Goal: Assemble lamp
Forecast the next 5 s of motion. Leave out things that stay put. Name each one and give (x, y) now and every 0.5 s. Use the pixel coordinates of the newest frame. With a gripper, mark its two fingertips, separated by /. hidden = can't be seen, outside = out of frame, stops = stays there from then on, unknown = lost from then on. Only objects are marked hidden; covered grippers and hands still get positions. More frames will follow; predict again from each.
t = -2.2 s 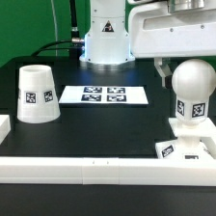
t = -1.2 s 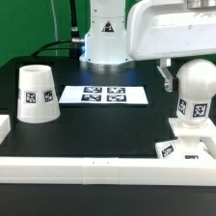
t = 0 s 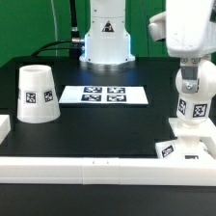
white lamp bulb: (196, 91) (196, 91) (197, 92) (196, 92) (195, 92) (200, 92) (202, 93) (203, 93) (203, 93) (199, 93) (195, 93)
gripper: (192, 91)/(199, 85) (201, 96)/(184, 87) (205, 95)/(180, 87) (203, 95)/(179, 87) (189, 94)/(180, 88) (188, 92)/(201, 90) (181, 92)/(207, 91) (176, 91)/(211, 93) (185, 92)/outside (191, 90)/outside (190, 90)/outside

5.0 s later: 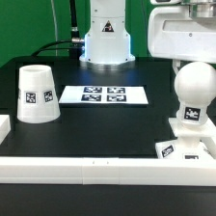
gripper: (190, 90)/outside (183, 88)/outside (179, 90)/outside (179, 92)/outside (184, 92)/(209, 85) (189, 93)/(198, 84) (205, 98)/(192, 86) (209, 101)/(186, 89) (202, 99)/(185, 89) (187, 98)/(189, 90) (183, 97)/(199, 92)

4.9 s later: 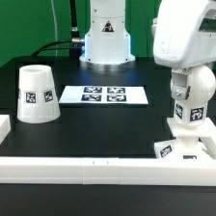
white lamp bulb: (192, 95) (198, 94) (195, 94) (191, 93) (192, 93) (193, 94) (195, 94) stops
gripper: (183, 97)/(196, 91) (180, 96)/(210, 95) (173, 94)/(211, 97) (168, 92)/(211, 100) (171, 91)/(210, 102) (179, 90)/(208, 104) (179, 88)/(214, 104) (175, 89)/outside (172, 91)/outside (176, 90)/outside (187, 92)/(213, 86)

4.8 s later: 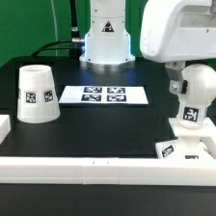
white lamp bulb: (195, 94) (195, 94) (195, 94) (195, 95) (195, 94) (194, 95) (194, 95) (192, 95) (188, 94) (189, 94) (191, 94)
gripper: (182, 92)/(214, 87) (193, 94)/(204, 86) (197, 95)/(192, 86) (203, 97)/(190, 88) (199, 96)/(192, 88) (185, 95)/(199, 90) (178, 94)/(205, 91) (172, 92)/(210, 93) (166, 88)/(208, 94) (169, 86)/(207, 96) (176, 85)/(205, 98)

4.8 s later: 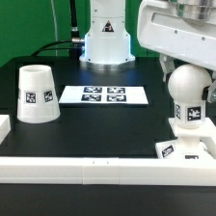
white lamp bulb: (190, 94) (192, 94) (194, 95) (195, 96) (196, 96) (195, 95) (195, 96) (193, 96) (193, 96) (195, 96) (201, 95)
gripper: (174, 85)/(206, 98) (179, 85)/(203, 98) (178, 83)/(208, 99) (178, 84)/outside (176, 87)/outside (183, 90)/outside (185, 92)/(211, 83) (193, 93)/(200, 82) (201, 97)/(189, 83) (200, 100)/(176, 84) (190, 97)/(177, 88)

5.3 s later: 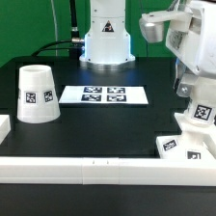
white lamp bulb: (207, 94) (204, 94) (200, 94) (198, 95) (195, 95) (194, 96) (194, 96) (194, 96) (198, 96) (199, 96) (197, 96)
white lamp base: (192, 140) (191, 141) (190, 142) stops
gripper: (183, 93)/(181, 92) (180, 93)/(180, 93) (179, 97)/(174, 90) (184, 93)/(171, 79) (203, 99)/(187, 84) (207, 105)/(191, 89) (203, 104)/(190, 90) (194, 102)/(196, 91) (190, 100)/(208, 93) (184, 97)/(214, 95) (177, 95)/outside

